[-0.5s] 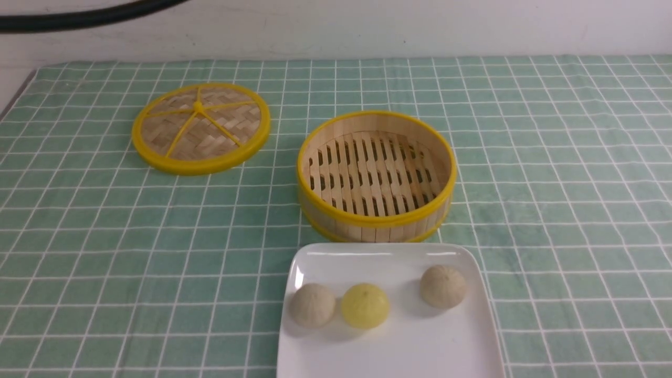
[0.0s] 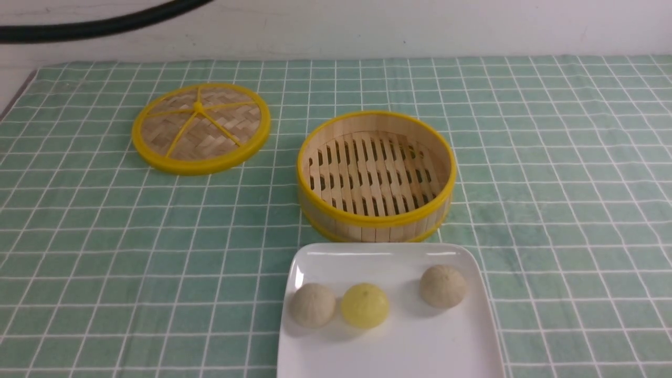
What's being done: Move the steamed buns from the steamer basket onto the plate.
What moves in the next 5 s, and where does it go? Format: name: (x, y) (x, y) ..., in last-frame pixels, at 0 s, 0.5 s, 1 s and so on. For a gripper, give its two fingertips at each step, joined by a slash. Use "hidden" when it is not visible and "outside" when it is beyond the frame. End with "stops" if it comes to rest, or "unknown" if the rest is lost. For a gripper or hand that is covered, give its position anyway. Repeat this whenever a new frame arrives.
robot's left gripper: outside outside outside (246, 10)/(274, 20) (59, 240)/(88, 237) outside/(21, 366) outside outside stops

